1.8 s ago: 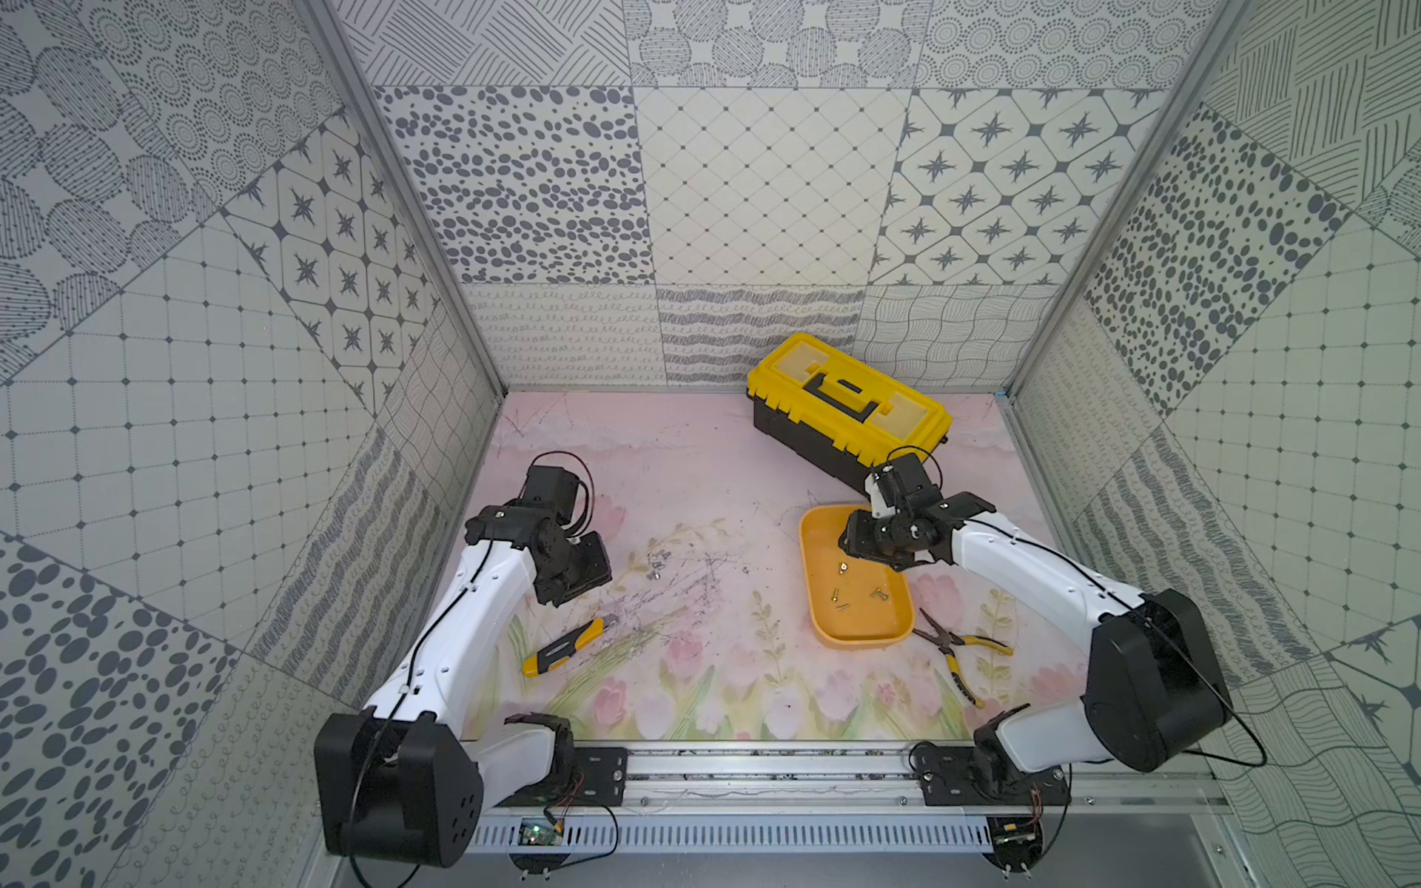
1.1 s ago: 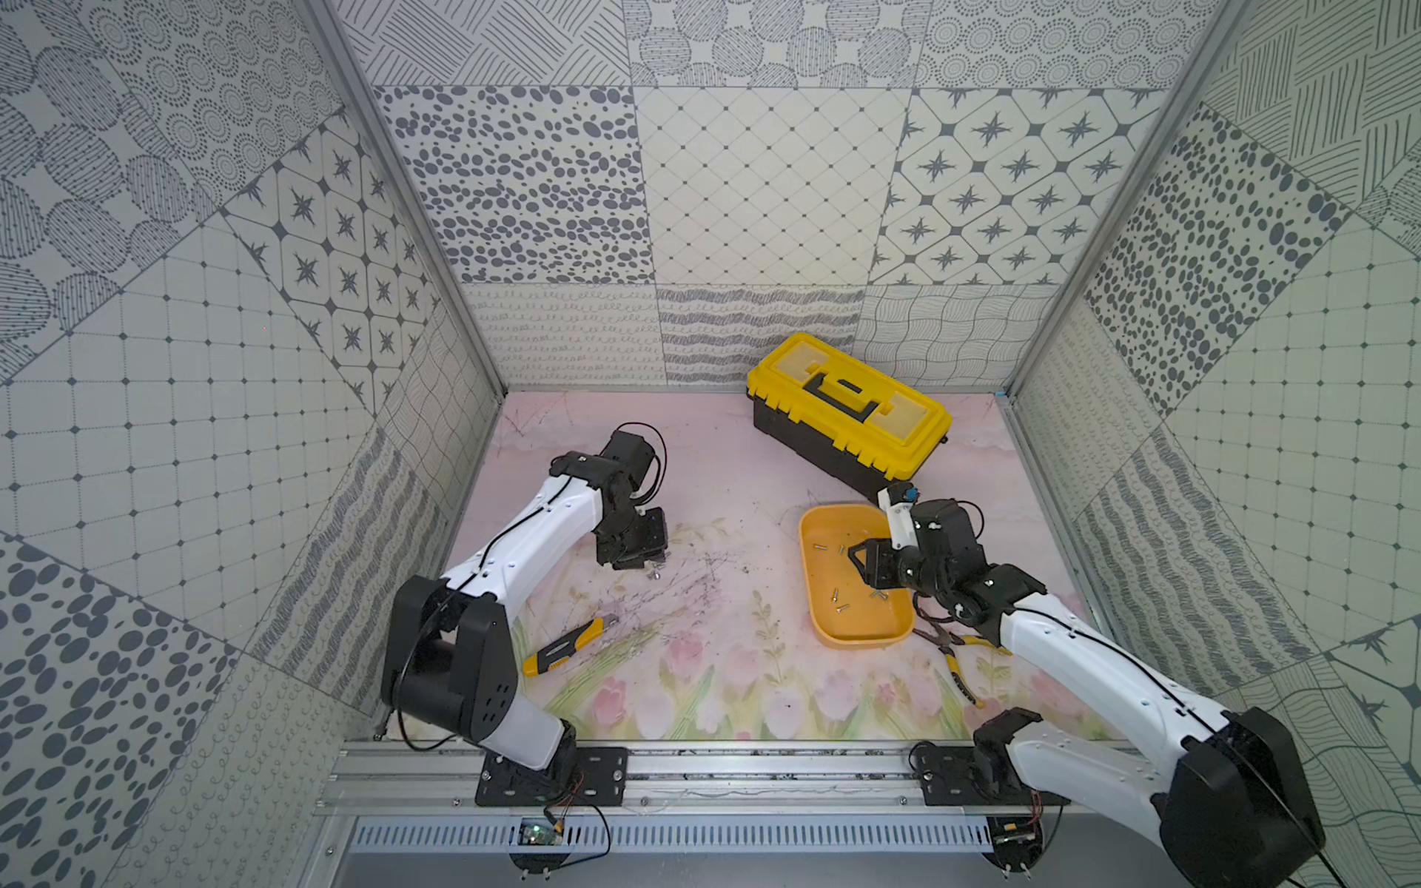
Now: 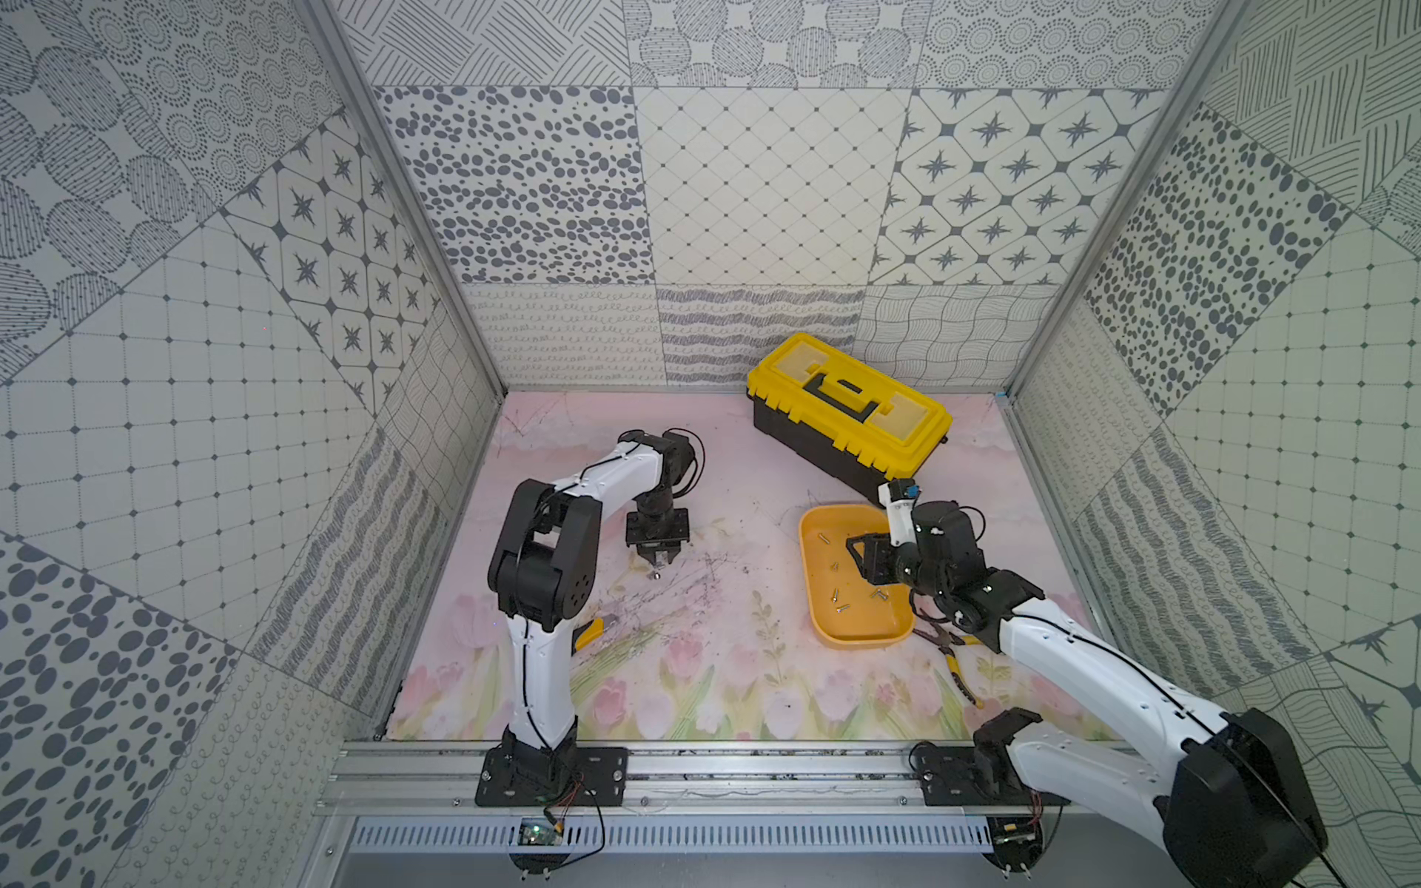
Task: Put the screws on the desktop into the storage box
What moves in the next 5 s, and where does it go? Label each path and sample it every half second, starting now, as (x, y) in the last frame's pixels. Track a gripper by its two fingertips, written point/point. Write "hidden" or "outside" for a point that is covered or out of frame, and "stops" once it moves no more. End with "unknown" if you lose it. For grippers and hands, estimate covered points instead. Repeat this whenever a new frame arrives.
left gripper: (648, 564)/(673, 559) (652, 564)/(673, 559) (655, 564)/(673, 561) (657, 564)/(671, 563) (655, 560)/(671, 559) (652, 556)/(672, 554) (652, 551)/(675, 548) (653, 551)/(676, 549) (659, 555)/(673, 553) (661, 555)/(671, 555) (681, 546)/(691, 546)

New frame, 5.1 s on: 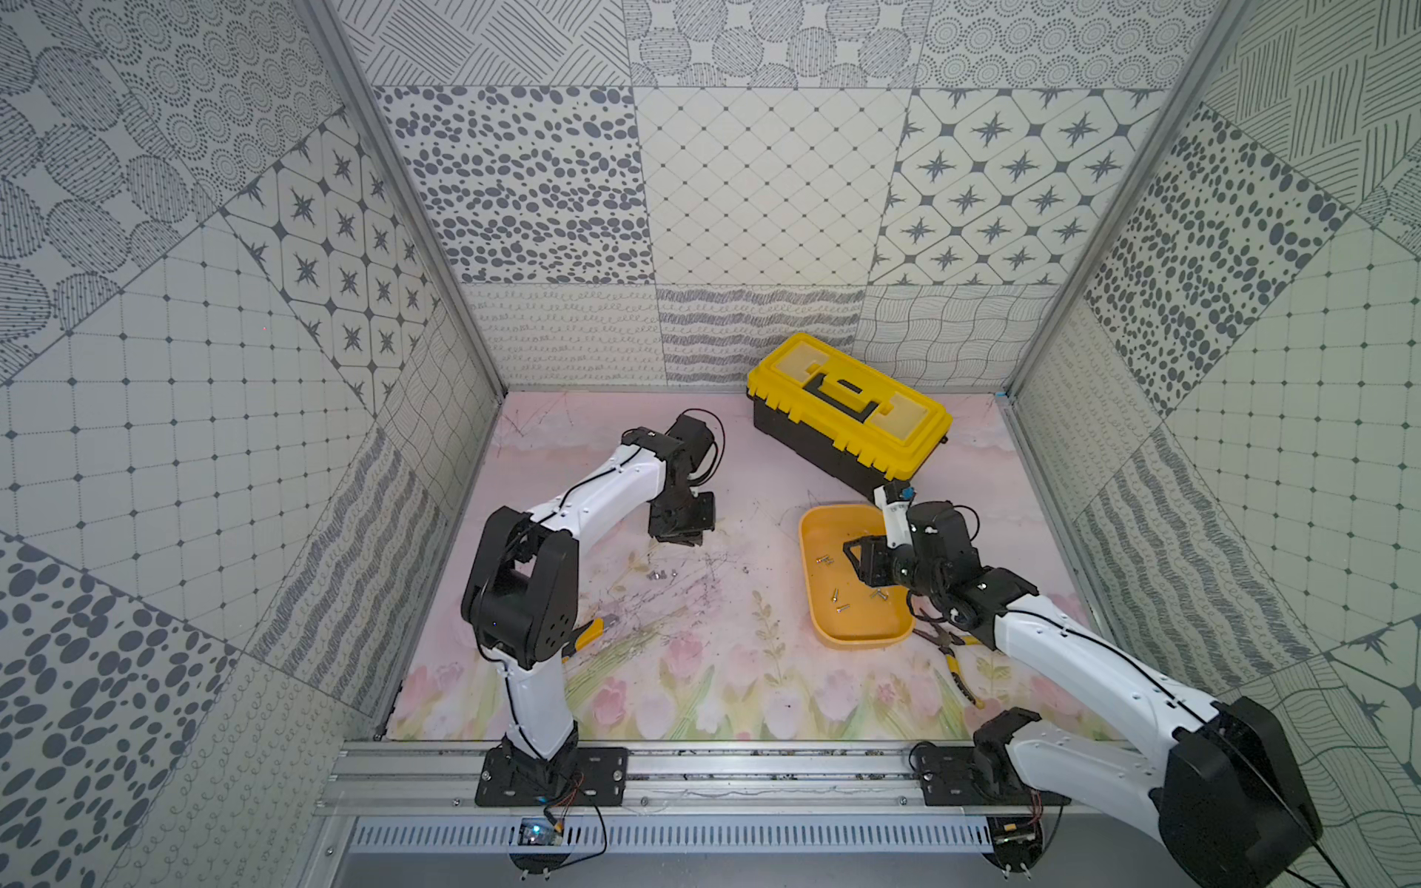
small metal screw: (693, 544) hidden hidden hidden (833, 595) (833, 595) hidden hidden hidden hidden (833, 595)
left gripper: (686, 544)/(697, 544) (788, 562)/(799, 562) (815, 566)/(830, 566) (615, 564)/(660, 548) (580, 590)/(626, 568) (565, 601)/(610, 575) stops
right gripper: (853, 566)/(842, 544) (877, 562)/(868, 537) (879, 564)/(870, 539) (775, 573)/(760, 551) (715, 563)/(703, 544) (680, 565)/(669, 545) (670, 568)/(660, 548) (665, 570)/(656, 550) (662, 568)/(655, 555) (674, 563)/(669, 554) (710, 562)/(704, 551)

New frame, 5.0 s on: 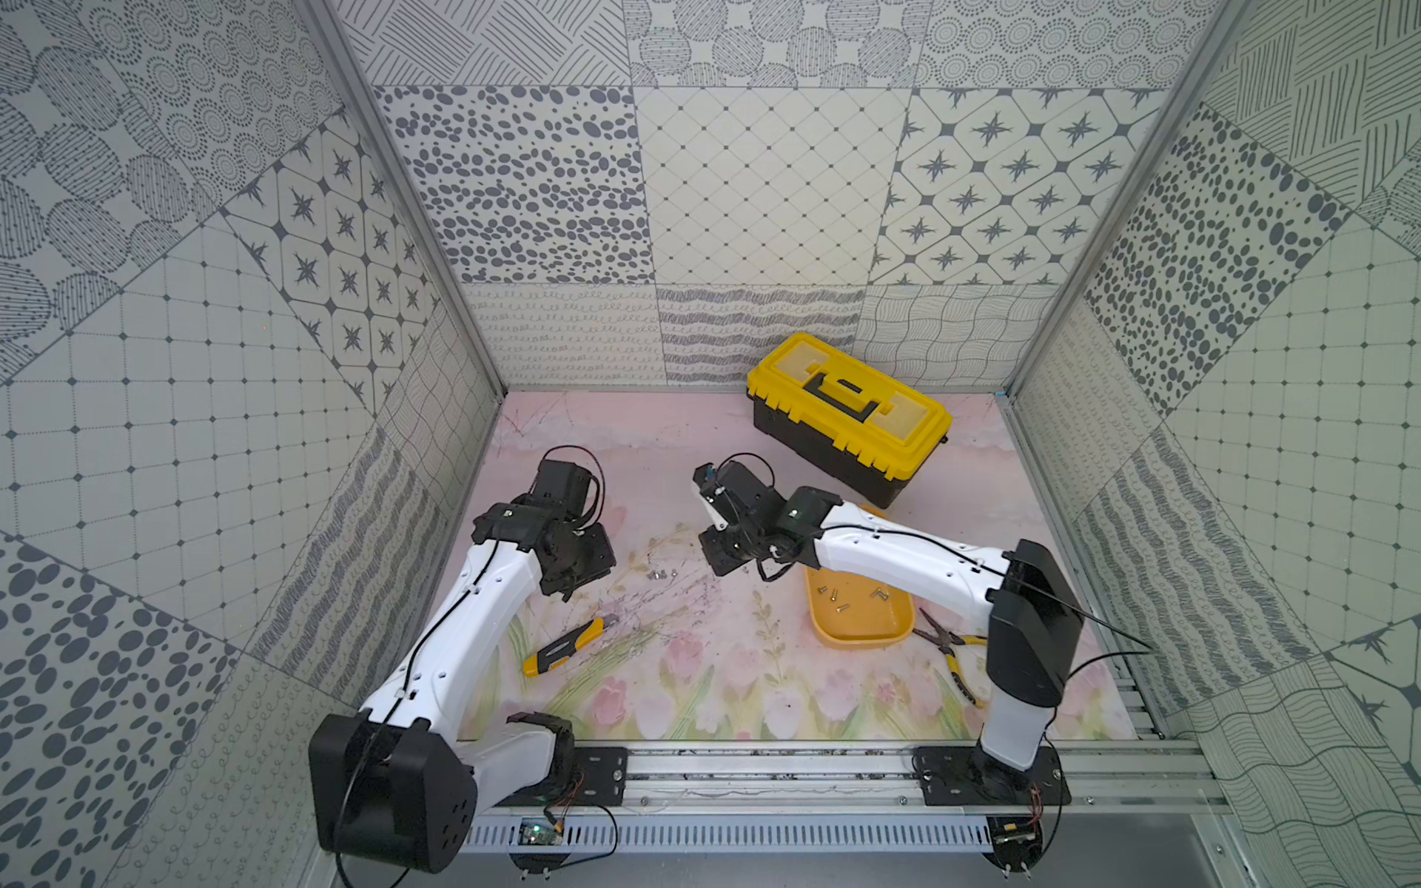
small metal screw: (655, 573) (655, 573) (655, 573) (655, 573) (655, 573) (655, 572) (655, 571) (657, 557) hidden (844, 606) (844, 606)
left gripper: (566, 599)/(611, 575) (573, 597)/(617, 577) (600, 584)/(642, 573) (627, 574)/(655, 569) (641, 577)/(662, 571) (649, 576)/(663, 572) (650, 572)/(660, 571) (711, 558)/(721, 558) (811, 561)/(824, 561) (815, 566)/(835, 566) (597, 582)/(646, 564)
right gripper: (710, 562)/(704, 551) (848, 566)/(844, 544) (846, 571)/(835, 548) (846, 568)/(837, 543) (846, 575)/(835, 551) (846, 575)/(835, 551) (846, 575)/(835, 551) (871, 573)/(864, 547) (912, 569)/(909, 543) (897, 573)/(890, 548) (739, 584)/(724, 564)

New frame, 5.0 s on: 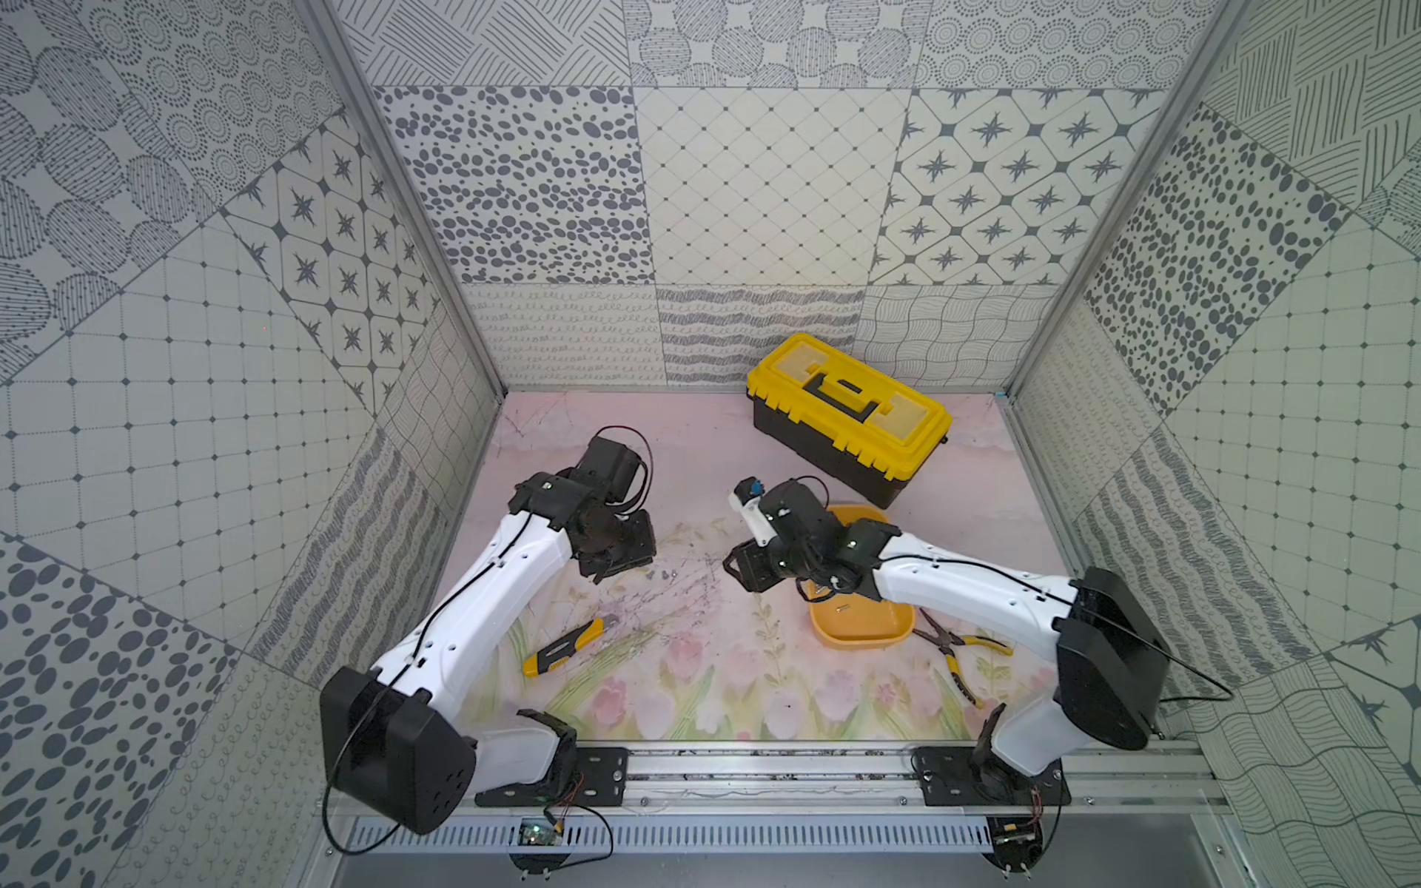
small metal screw: (662, 575) (662, 575) (662, 575) hidden hidden hidden hidden (819, 586) stops
left gripper: (597, 582)/(646, 564) (566, 615)/(613, 588) (566, 615)/(613, 588) (566, 615)/(613, 588) (566, 615)/(613, 588) (566, 615)/(613, 588) (569, 614)/(616, 588) (579, 608)/(626, 588) (617, 591)/(659, 579) (644, 579)/(673, 573) (654, 581)/(675, 575)
right gripper: (739, 584)/(724, 564) (679, 582)/(671, 557) (668, 580)/(659, 559) (666, 581)/(657, 563) (662, 580)/(655, 568) (665, 579)/(658, 568) (714, 574)/(708, 560) (850, 562)/(848, 537) (850, 571)/(842, 548) stops

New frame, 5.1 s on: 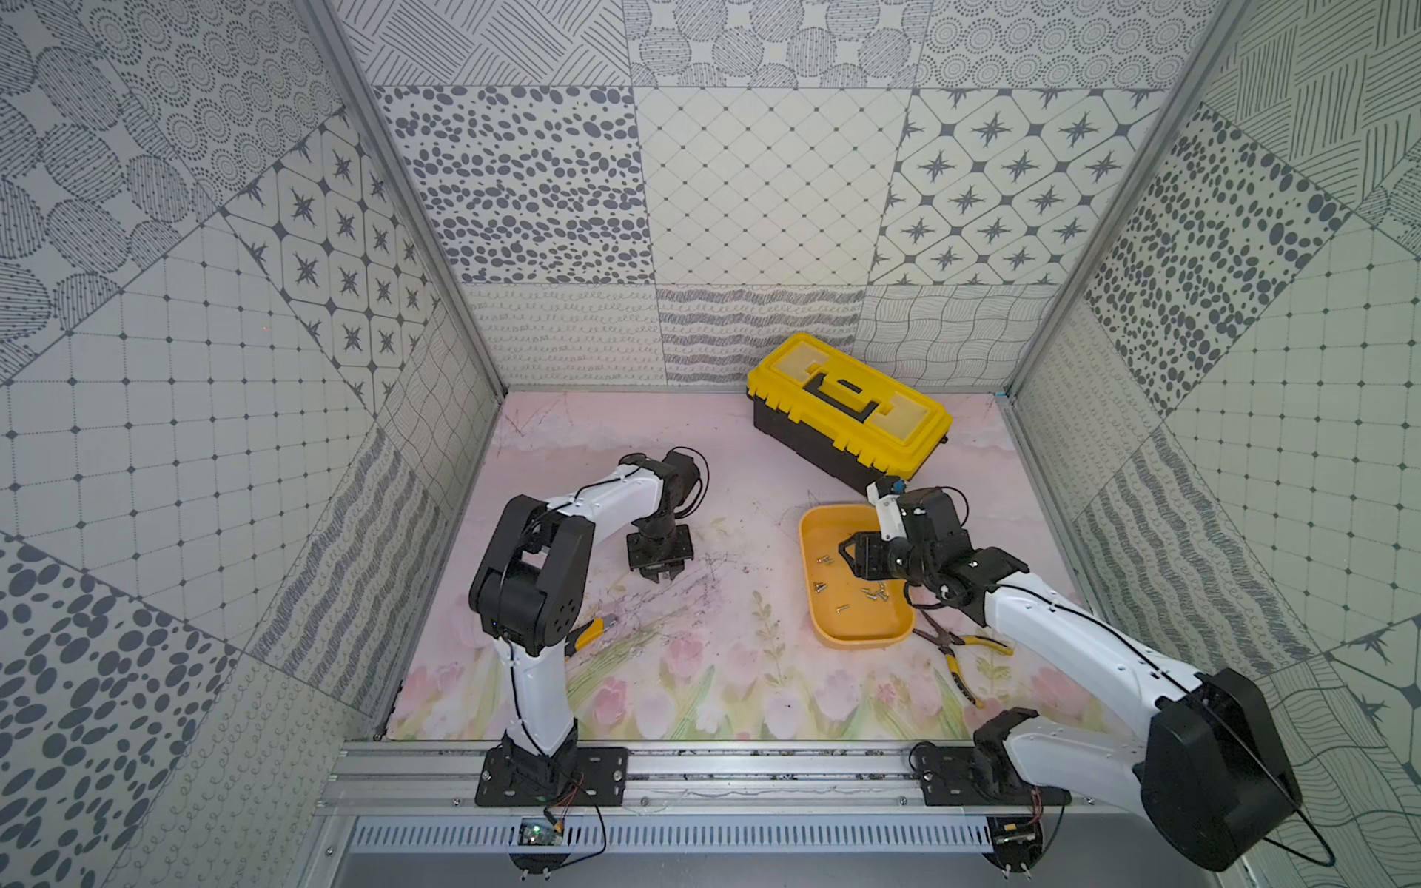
small metal screw: (673, 573) (671, 575) (679, 571) hidden hidden (870, 595) stops
left gripper: (655, 582)/(675, 575) (662, 581)/(674, 577) (675, 573)/(683, 571) (734, 569)/(746, 568) (804, 570)/(822, 570) (755, 546)/(791, 546) (622, 573)/(659, 559) (628, 584)/(657, 575) (635, 586)/(653, 579) (636, 580)/(653, 574) (630, 573)/(657, 564)
right gripper: (848, 568)/(837, 546) (848, 569)/(836, 547) (848, 571)/(836, 548) (869, 567)/(859, 544) (897, 562)/(889, 538) stops

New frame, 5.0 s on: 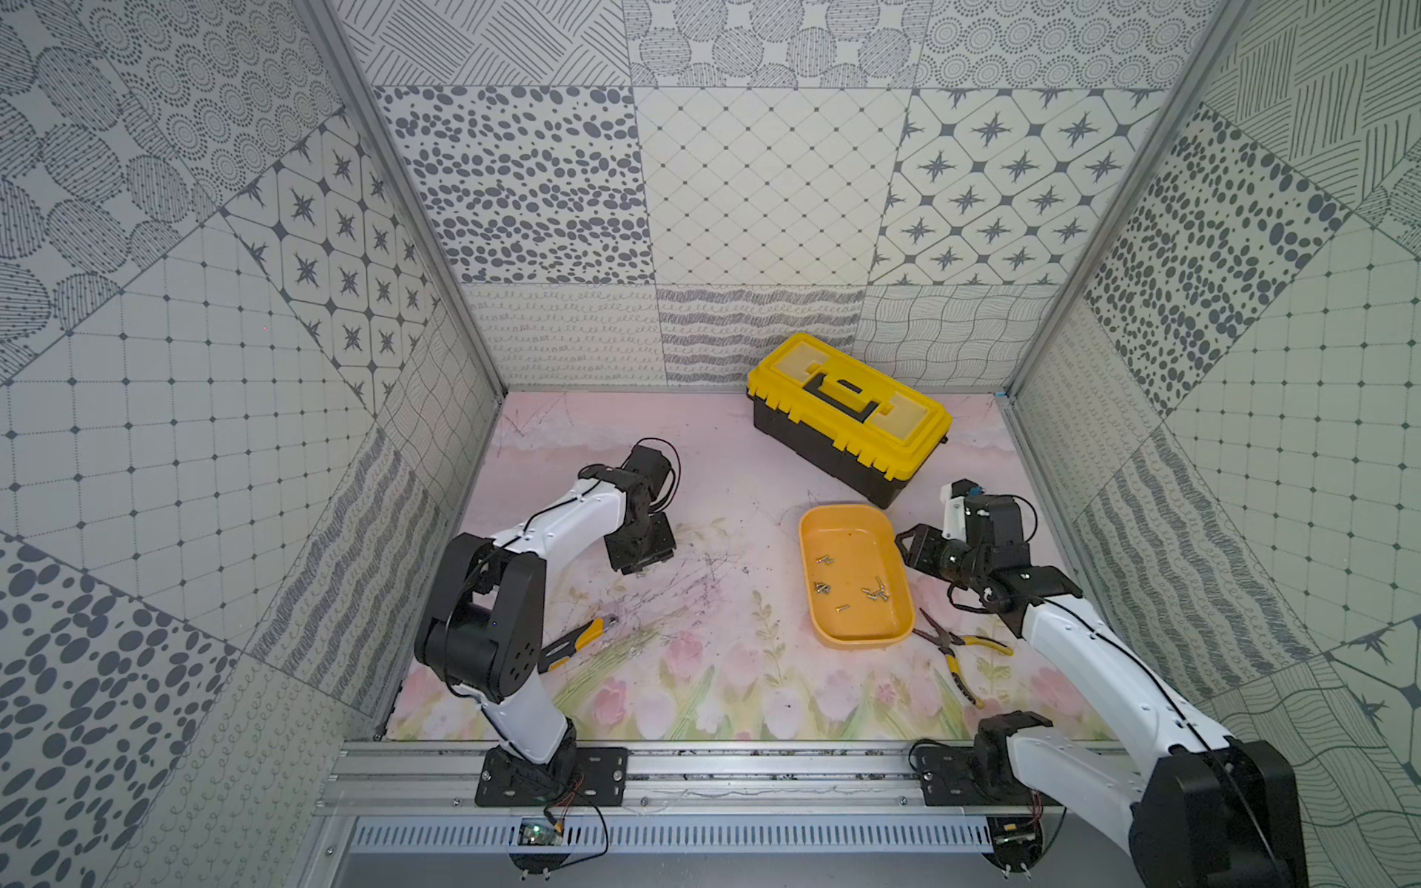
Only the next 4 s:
small metal screw: (648, 575) (648, 575) (644, 577) (646, 573) hidden hidden (857, 615) stops
left gripper: (630, 573)/(657, 564) (628, 584)/(653, 577) (639, 579)/(648, 577) (684, 576)/(693, 574) (810, 579)/(821, 579) (844, 582)/(861, 582) (698, 566)/(732, 569) (592, 562)/(647, 568) (566, 542)/(629, 544)
right gripper: (906, 562)/(897, 537) (904, 562)/(895, 537) (904, 562)/(895, 537) (904, 562)/(895, 537) (904, 562)/(895, 537) (904, 562)/(895, 537) (916, 560)/(918, 531) (919, 567)/(927, 534) (913, 539)/(922, 504)

